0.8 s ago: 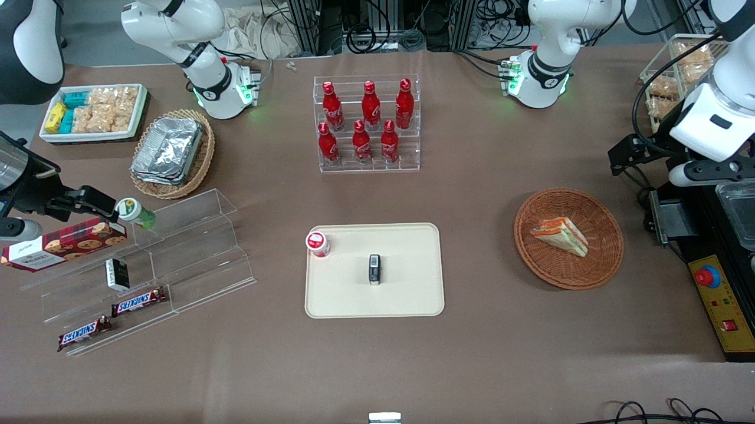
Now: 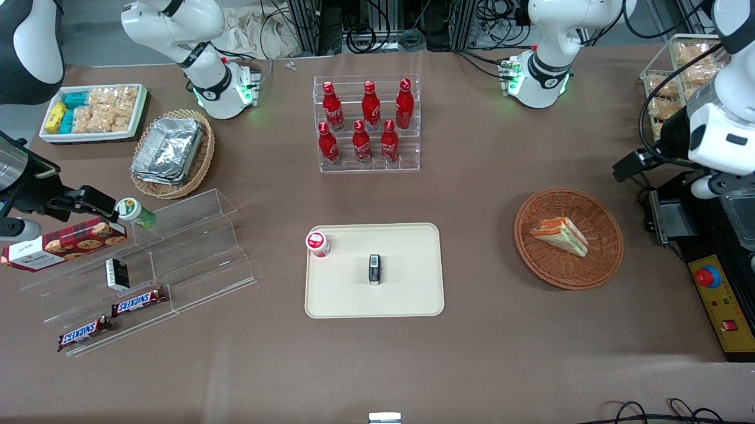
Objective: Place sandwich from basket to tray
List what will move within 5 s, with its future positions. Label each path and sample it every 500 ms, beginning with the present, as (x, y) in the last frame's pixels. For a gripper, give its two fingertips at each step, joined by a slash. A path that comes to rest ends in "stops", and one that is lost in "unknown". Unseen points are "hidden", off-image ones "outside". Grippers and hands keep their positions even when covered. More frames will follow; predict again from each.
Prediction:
wrapped triangular sandwich: (562, 236) (562, 236) (562, 236) (562, 236) (562, 236) (562, 236) (562, 236) (574, 221) (548, 208) (491, 229) (451, 252)
gripper: (618, 180)/(660, 162) (615, 206)/(642, 177) (593, 225)/(612, 197) (573, 239)/(588, 212) (566, 239)/(580, 212) (559, 243)/(573, 217) (556, 242)/(566, 224) (570, 223)/(576, 214) (548, 202)/(555, 199) (483, 207)/(491, 207) (440, 234)/(447, 235)

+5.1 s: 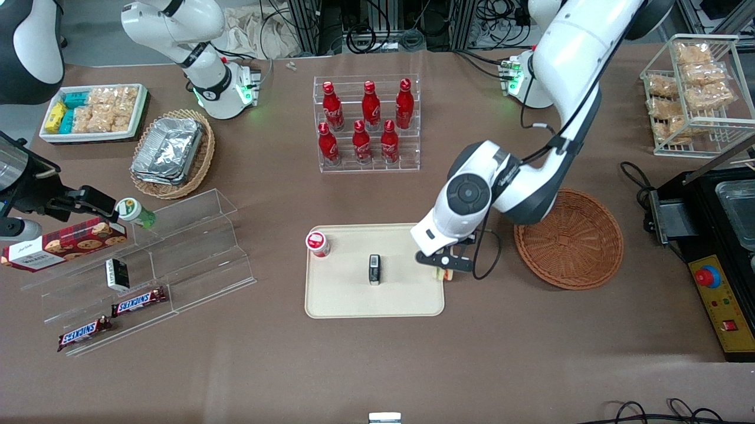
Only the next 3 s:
wrapped triangular sandwich: (444, 257) (438, 261) (432, 265) (426, 269) stops
gripper: (439, 240)/(446, 241) (424, 256)/(431, 257) (418, 258)/(438, 261) (424, 257)/(460, 257) (485, 229)/(527, 226) (570, 189)/(618, 189) (628, 156)/(678, 155)

